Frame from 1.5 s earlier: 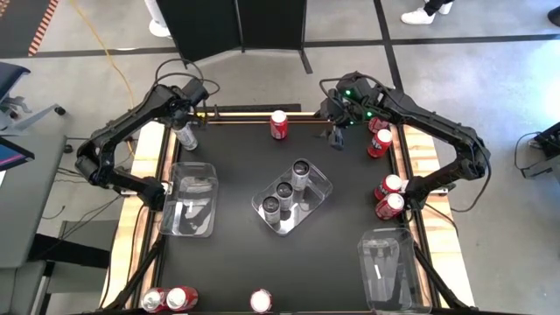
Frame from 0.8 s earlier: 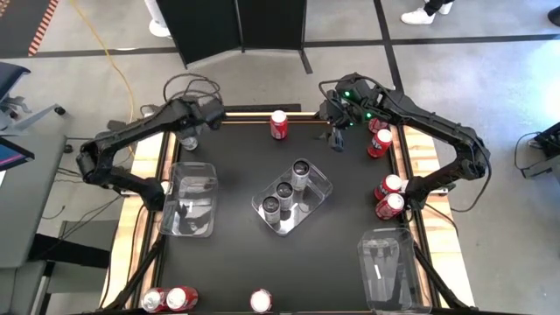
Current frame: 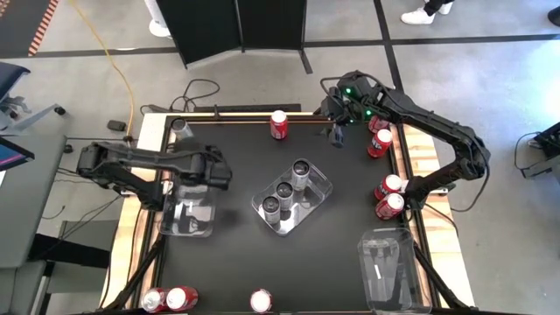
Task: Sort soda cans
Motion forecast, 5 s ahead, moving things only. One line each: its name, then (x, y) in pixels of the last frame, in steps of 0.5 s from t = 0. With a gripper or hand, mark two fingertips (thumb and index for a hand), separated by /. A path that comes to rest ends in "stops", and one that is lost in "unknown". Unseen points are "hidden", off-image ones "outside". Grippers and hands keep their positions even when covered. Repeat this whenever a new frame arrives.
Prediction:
left gripper: (198, 189)/(194, 174) (197, 189)/(194, 173) (196, 190)/(194, 172) (195, 190)/(194, 171) (196, 182)/(193, 163) (196, 176)/(192, 157) (196, 172)/(191, 154) (196, 170)/(190, 152) (197, 165)/(187, 148) (197, 160)/(185, 144) (198, 155)/(183, 140)

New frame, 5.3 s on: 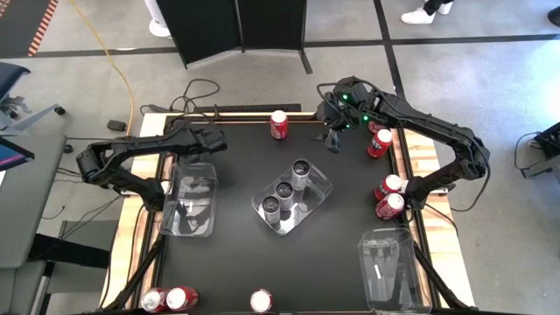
black folding partition: (235, 26) (235, 26) (235, 26) (235, 26) (235, 26) (235, 26) (233, 27) (228, 28) (216, 29) (208, 31) (207, 33)
left gripper: (198, 151)/(182, 137) (197, 148)/(180, 134) (197, 144)/(178, 132) (196, 143)/(178, 130) stops

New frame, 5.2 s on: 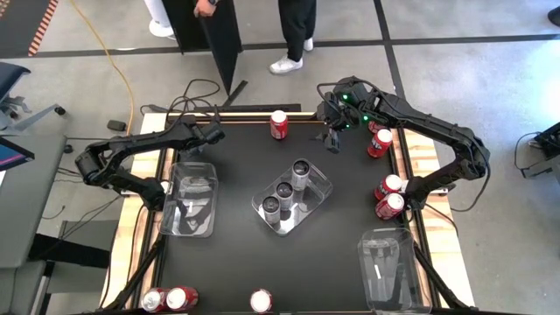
silver soda can: hidden hidden hidden hidden hidden hidden hidden hidden hidden (232, 129) (250, 131)
left gripper: (195, 140)/(177, 129) (194, 140)/(178, 129) (193, 139)/(178, 129) (193, 139)/(178, 129) (193, 139)/(178, 129) (195, 138)/(181, 128) (199, 138)/(185, 127) (207, 136)/(192, 125) (222, 134)/(207, 123) (240, 134)/(225, 121) (254, 137)/(242, 121)
right gripper: (313, 139)/(310, 118) (313, 139)/(310, 118) (313, 139)/(310, 118) (313, 139)/(310, 118) (313, 139)/(310, 118) (313, 139)/(310, 118) (313, 139)/(310, 118) (313, 139)/(310, 118) (313, 139)/(310, 118) (316, 136)/(313, 116) (328, 125)/(325, 105)
hand on the left: (195, 14)/(200, 17) (282, 8)/(287, 10) (351, 2)/(357, 3) (329, 11)/(335, 15) (337, 10)/(342, 15) (380, 14)/(386, 19) (431, 21)/(437, 26) outside (443, 12)/(449, 15) (432, 53)/(440, 59) (436, 77)/(442, 84)

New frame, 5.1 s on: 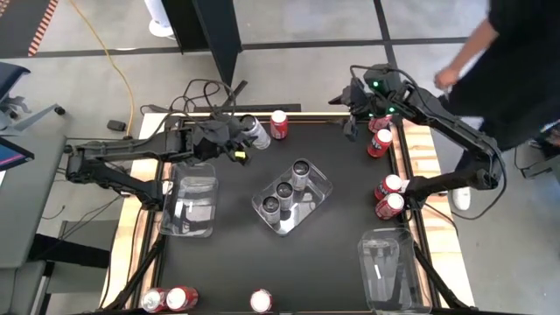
silver soda can: (255, 132) (265, 140) (279, 153) (300, 169) (318, 179) (321, 181) (324, 182) (327, 183) stops
left gripper: (258, 138)/(246, 122) (267, 146)/(257, 129) (279, 160)/(273, 142) (301, 175)/(296, 158) (318, 186)/(314, 169) (322, 187)/(317, 171) (326, 188)/(319, 172) (329, 190)/(321, 174) stops
hand on the left: (437, 84)/(443, 90) (454, 120)/(457, 128) (463, 165)/(466, 176) (478, 191)/(475, 204) (499, 246)/(498, 256) (493, 193)/(488, 199) outside outside outside outside outside

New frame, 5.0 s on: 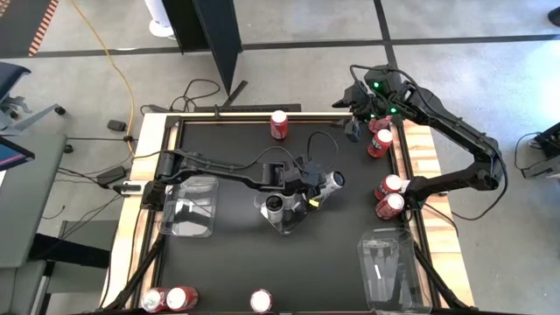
right gripper: (333, 124)/(332, 106) (333, 134)/(331, 115) (331, 153)/(330, 133) (331, 164)/(329, 145) (330, 176)/(328, 157) (330, 184)/(328, 165) stops

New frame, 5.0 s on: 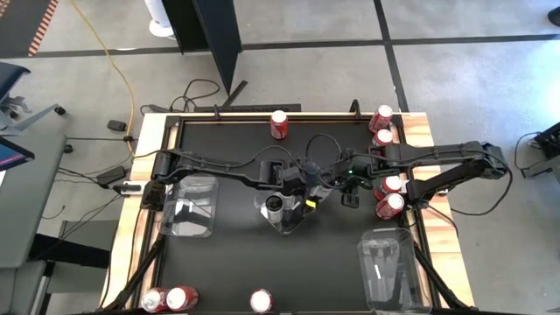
left gripper: (323, 194)/(318, 179) (322, 195)/(317, 179) (321, 195)/(316, 179) (320, 198)/(314, 178) (317, 203)/(312, 173) (318, 198)/(312, 171) (318, 197)/(312, 170) (317, 198)/(312, 170) (314, 197)/(311, 169) (309, 195)/(308, 165) (281, 195)/(272, 160)
hand on the left: outside (543, 305)/(537, 311) outside outside (485, 212)/(486, 220) (459, 123)/(456, 130) (447, 91)/(450, 100) (434, 48)/(440, 56) (409, 41)/(414, 50) outside (544, 9)/(551, 16)

